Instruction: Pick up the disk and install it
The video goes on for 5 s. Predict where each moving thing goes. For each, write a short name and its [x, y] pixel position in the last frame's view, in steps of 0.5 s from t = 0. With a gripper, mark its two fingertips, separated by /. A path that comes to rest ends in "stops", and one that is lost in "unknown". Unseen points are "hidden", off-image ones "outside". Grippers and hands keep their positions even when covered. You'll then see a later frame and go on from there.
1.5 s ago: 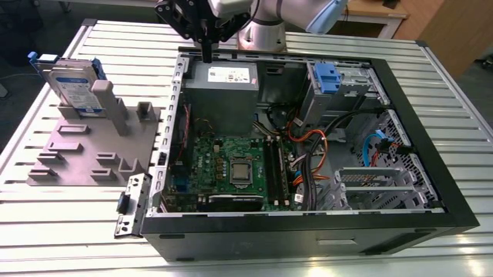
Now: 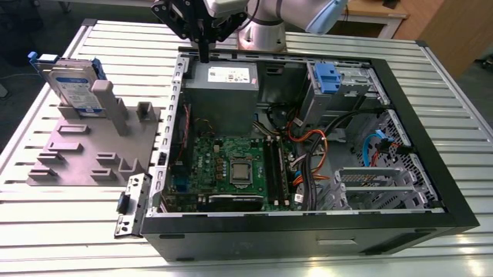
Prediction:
gripper: [209, 62]/[209, 62] [207, 62]/[207, 62] [206, 62]/[206, 62] [204, 62]/[203, 62] [203, 62]/[203, 62] [203, 62]/[202, 62] [202, 62]/[202, 62] [200, 62]/[200, 62] stops

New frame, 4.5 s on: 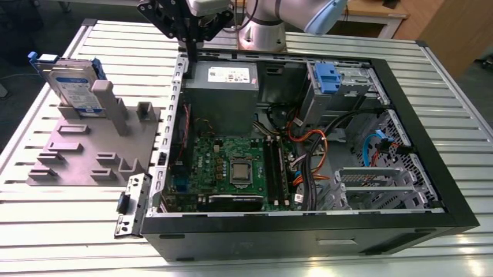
gripper: [198, 62]/[198, 62] [197, 62]/[196, 62] [196, 61]/[195, 61] [194, 61]/[193, 61] [189, 61]/[189, 61] [186, 61]/[185, 61] [181, 61]/[181, 61] [179, 61]/[179, 61] stops

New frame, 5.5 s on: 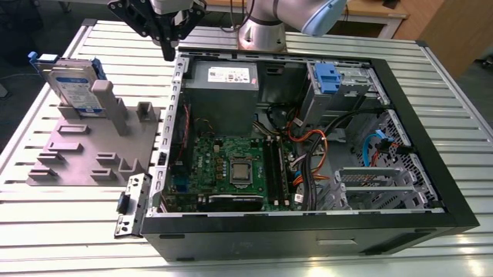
gripper: [175, 61]/[174, 61] [174, 61]/[174, 61] [173, 61]/[172, 61] [171, 61]/[171, 61] [169, 60]/[169, 60] [167, 60]/[166, 60] [166, 60]/[165, 60] stops

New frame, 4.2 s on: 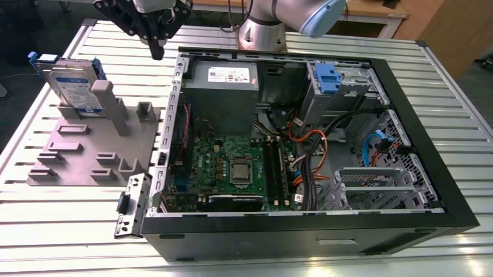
gripper: [163, 60]/[163, 60] [163, 60]/[162, 60] [162, 60]/[161, 60] [159, 60]/[159, 60] [157, 60]/[157, 60] [156, 60]/[156, 60] [155, 60]/[155, 60] [154, 60]/[154, 60] [153, 60]/[153, 60] [150, 59]/[150, 59] [147, 59]/[147, 59]

